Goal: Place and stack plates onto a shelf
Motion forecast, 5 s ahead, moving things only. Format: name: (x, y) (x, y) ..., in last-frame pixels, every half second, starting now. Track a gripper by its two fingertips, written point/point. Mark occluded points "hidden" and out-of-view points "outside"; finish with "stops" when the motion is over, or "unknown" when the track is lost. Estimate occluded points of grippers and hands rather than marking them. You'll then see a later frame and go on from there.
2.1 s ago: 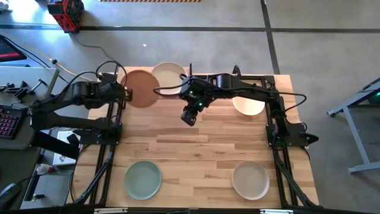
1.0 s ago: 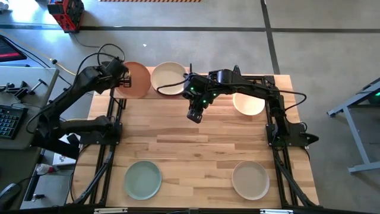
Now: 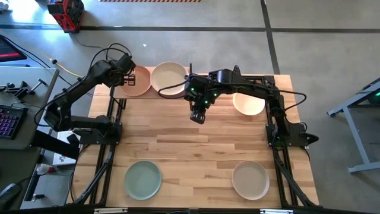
grey-beige plate: (251, 180) (251, 180) (251, 180) (251, 180) (251, 180) (251, 180) (250, 180) (244, 183) (229, 171) (212, 148) (198, 125)
robot's left gripper: (116, 81)/(117, 81) (121, 85)/(122, 85) (134, 95)/(135, 95) (151, 102)/(152, 103) (156, 113)/(157, 114) (160, 117)/(161, 117) (161, 117)/(162, 118) (161, 115)/(162, 116) (161, 115)/(161, 116) (163, 114)/(164, 116) (171, 112)/(171, 113)
robot's right gripper: (193, 113)/(194, 109) (193, 112)/(194, 108) (195, 121)/(197, 117) (212, 151)/(213, 147) (233, 166)/(231, 161) (239, 166)/(237, 162) (237, 168)/(235, 164) (237, 166)/(237, 166) (231, 160)/(231, 160) (220, 141)/(220, 141) (212, 116)/(212, 116)

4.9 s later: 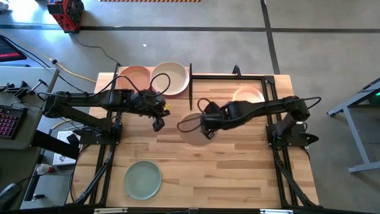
grey-beige plate: (198, 129) (199, 111) (195, 104) (195, 104) (195, 104) (194, 106) (194, 108) (193, 110) (181, 102) (161, 82) (142, 69)
robot's left gripper: (169, 112)/(170, 113) (174, 105)/(174, 105) (174, 97)/(175, 98) (176, 97)/(177, 98) (177, 98)/(178, 98) (177, 99)/(178, 99) (177, 99)/(177, 100) (177, 100)/(177, 100) (166, 95)/(166, 95) (143, 78)/(143, 78) (123, 72)/(123, 72)
robot's right gripper: (213, 120)/(213, 120) (216, 102)/(216, 102) (212, 96)/(212, 96) (210, 94)/(210, 94) (209, 95)/(209, 95) (208, 97)/(208, 97) (208, 99)/(208, 99) (205, 99)/(208, 97) (208, 90)/(211, 86) (210, 87)/(213, 83) (210, 87)/(213, 83)

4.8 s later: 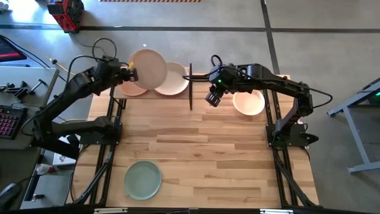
grey-beige plate: (147, 70) (134, 68) (133, 73) (133, 76) (134, 77) (135, 78) (136, 78) stops
robot's left gripper: (129, 72)/(129, 72) (116, 73)/(116, 73) (113, 80)/(113, 80) (116, 81)/(116, 81) (116, 81)/(117, 81) (118, 82)/(119, 82) (118, 82)/(119, 82) (120, 83)/(121, 83) (118, 83)/(122, 82) (120, 85)/(124, 84) (126, 85)/(130, 85)

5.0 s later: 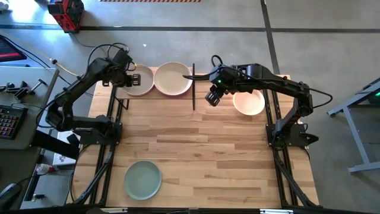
peach plate: (249, 100) (249, 100) (249, 100) (249, 100) (249, 100) (249, 100) (249, 100) (249, 100) (249, 100) (248, 100) (238, 109)
robot's left gripper: (126, 85)/(130, 85) (128, 86)/(131, 86) (128, 82)/(131, 82) (138, 93)/(140, 94) (141, 108)/(141, 109) (141, 113)/(141, 115) (141, 110)/(142, 112) (145, 112)/(146, 113) (148, 113)/(149, 115) (148, 110)/(149, 112) (148, 107)/(149, 109)
robot's right gripper: (211, 88)/(215, 84) (211, 88)/(215, 84) (211, 88)/(215, 84) (214, 102)/(217, 98) (213, 117)/(217, 113) (213, 120)/(216, 116) (231, 115)/(234, 111) (236, 113)/(239, 110) (239, 114)/(242, 111) (239, 113)/(239, 112) (237, 114)/(237, 114)

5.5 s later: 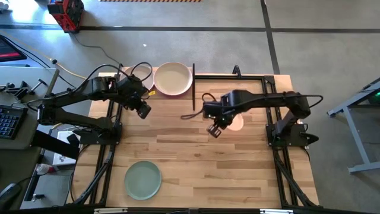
peach plate: (228, 118) (201, 137) (183, 133) (179, 130) (180, 129) (182, 128) (184, 124) (184, 123) (180, 122) (175, 116) (169, 102)
robot's left gripper: (148, 108)/(149, 109) (148, 112)/(150, 113) (148, 112)/(150, 113) (149, 117)/(151, 117) (155, 119)/(157, 119) (166, 121)/(168, 121) (168, 122)/(169, 122) (169, 120)/(169, 120) (168, 115)/(168, 115) (160, 107)/(160, 107) (154, 95)/(154, 95)
robot's right gripper: (220, 124)/(220, 124) (200, 147)/(200, 147) (196, 148)/(196, 148) (195, 142)/(195, 142) (197, 138)/(197, 138) (203, 137)/(203, 137) (203, 133)/(203, 133) (202, 133)/(202, 133) (200, 130)/(199, 128) (203, 126)/(203, 120) (205, 104)/(205, 98)

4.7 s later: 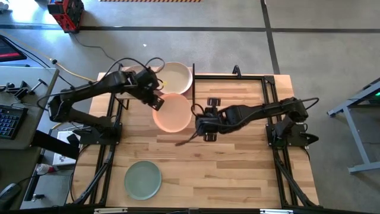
peach plate: (172, 113) (161, 89) (144, 69) (135, 67) (131, 73) (134, 75) (137, 77) stops
robot's left gripper: (158, 104)/(158, 104) (147, 82)/(147, 82) (125, 73)/(126, 73) (115, 76)/(115, 76) (114, 80)/(114, 80) (119, 80)/(119, 80) (119, 81)/(120, 81) (120, 83)/(123, 82) (120, 86)/(123, 85) (127, 86)/(130, 85) (133, 88)/(136, 87)
robot's right gripper: (203, 119)/(204, 113) (206, 93)/(207, 87) (206, 82)/(206, 77) stops

